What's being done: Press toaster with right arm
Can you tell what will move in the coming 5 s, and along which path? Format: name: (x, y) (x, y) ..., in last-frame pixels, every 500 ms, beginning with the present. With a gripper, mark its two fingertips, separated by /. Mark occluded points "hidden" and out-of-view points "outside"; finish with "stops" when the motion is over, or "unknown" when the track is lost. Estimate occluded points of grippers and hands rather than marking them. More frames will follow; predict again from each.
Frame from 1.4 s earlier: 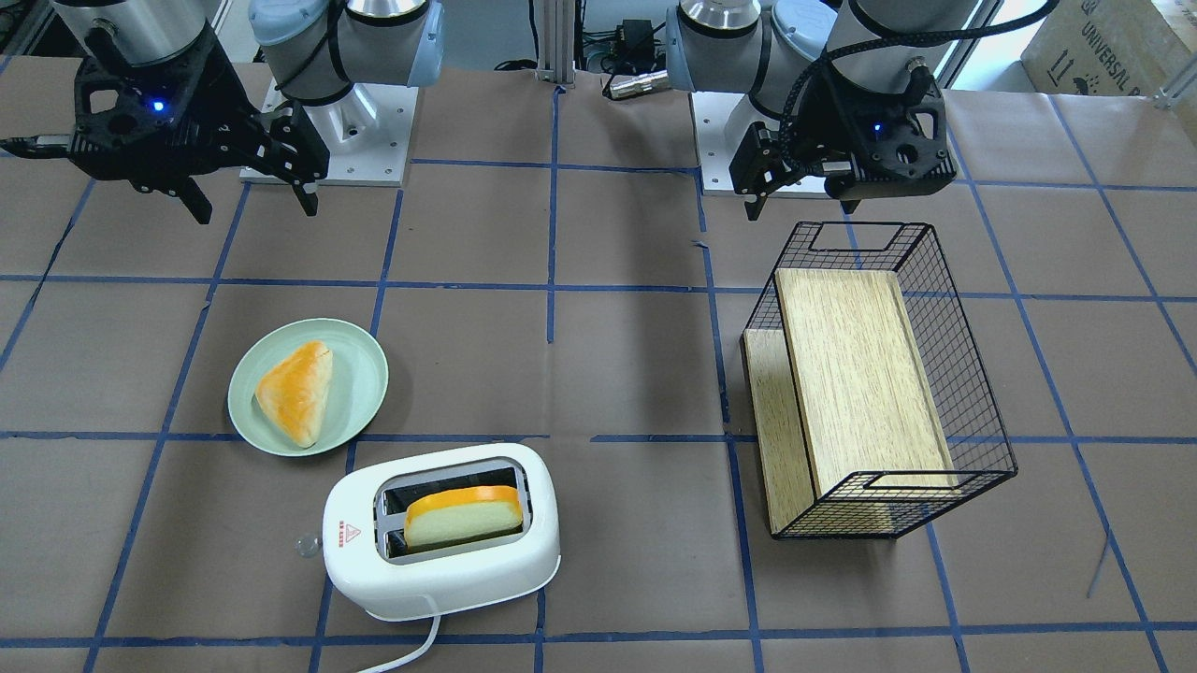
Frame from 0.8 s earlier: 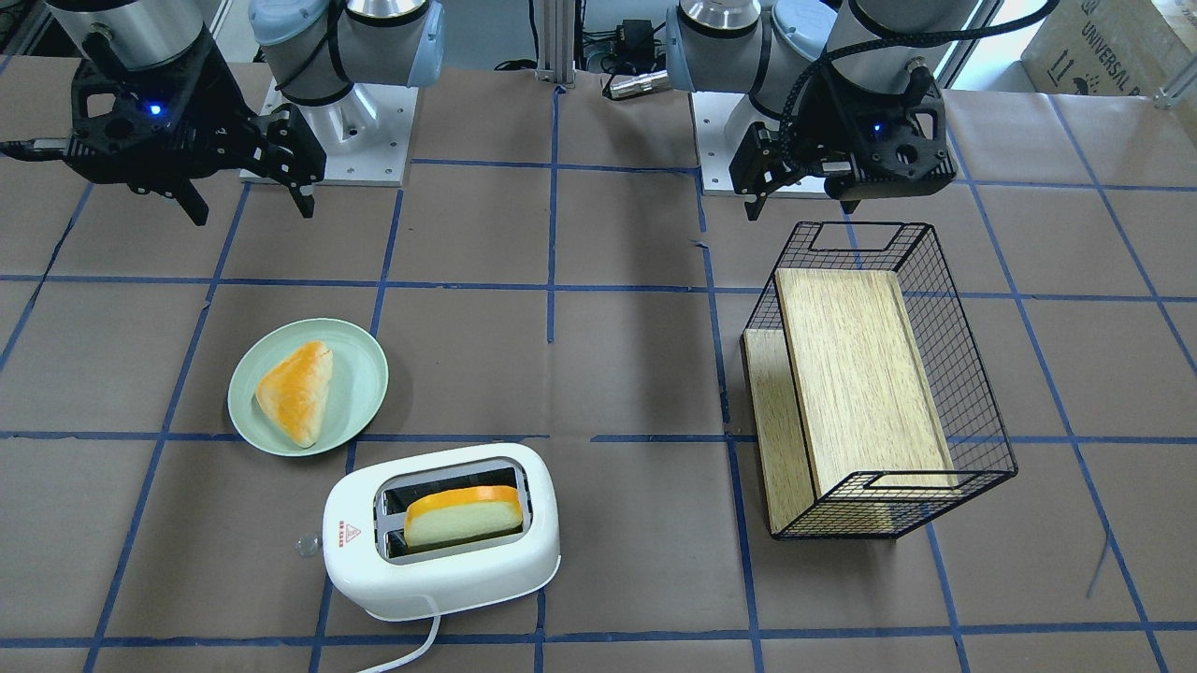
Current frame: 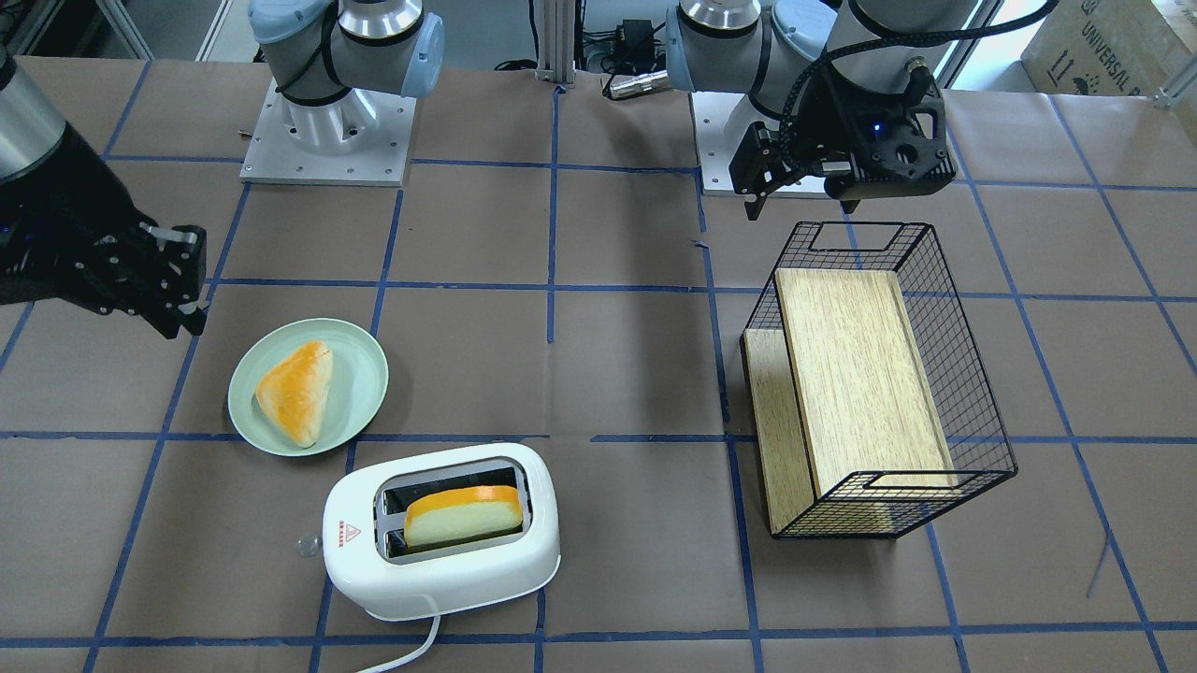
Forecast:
left gripper: (172, 336)/(198, 333) (212, 454)/(221, 445) (244, 508)/(246, 498) (271, 518)/(272, 507) (299, 527)/(299, 517) (310, 531)/(310, 521) (306, 528)/(306, 519) (294, 515)/(294, 504) (296, 531)/(296, 520) (317, 549)/(317, 540) (318, 555)/(318, 546)

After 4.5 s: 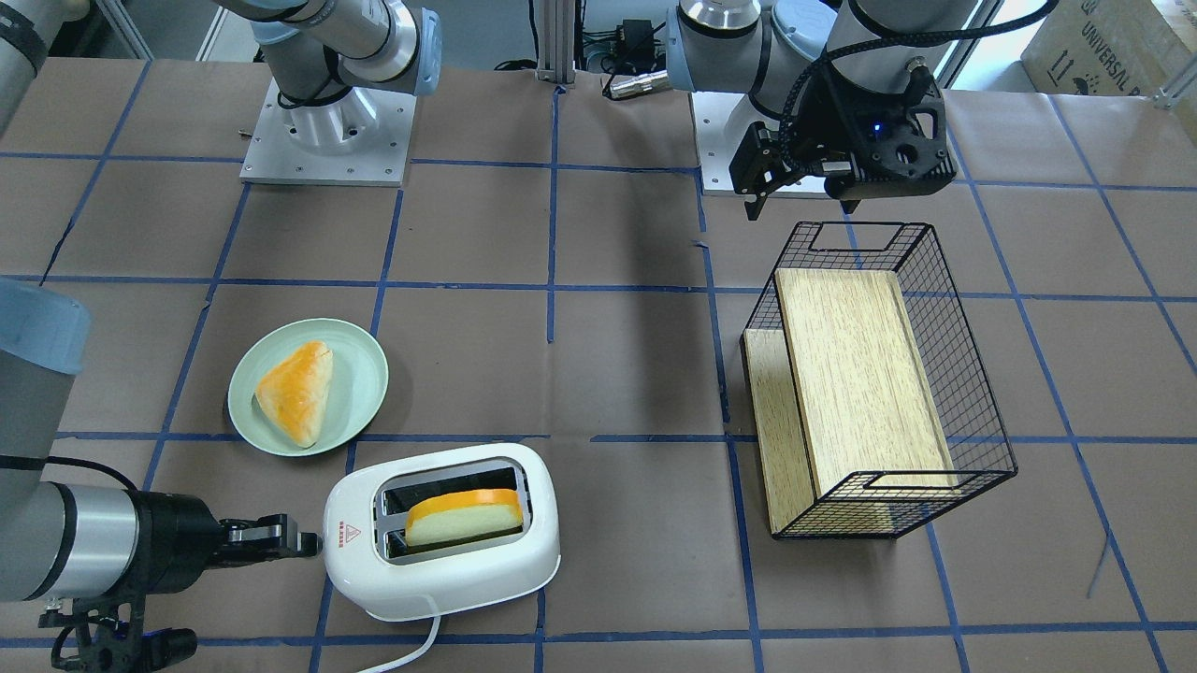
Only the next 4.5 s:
left gripper: (318, 550)/(318, 540) (319, 555)/(319, 546) (320, 559)/(320, 550) (321, 566)/(321, 556) (302, 552)/(313, 541) (241, 496)/(289, 483) (181, 441)/(264, 424) (137, 384)/(249, 366) (149, 322)/(265, 305) (161, 260)/(282, 245)

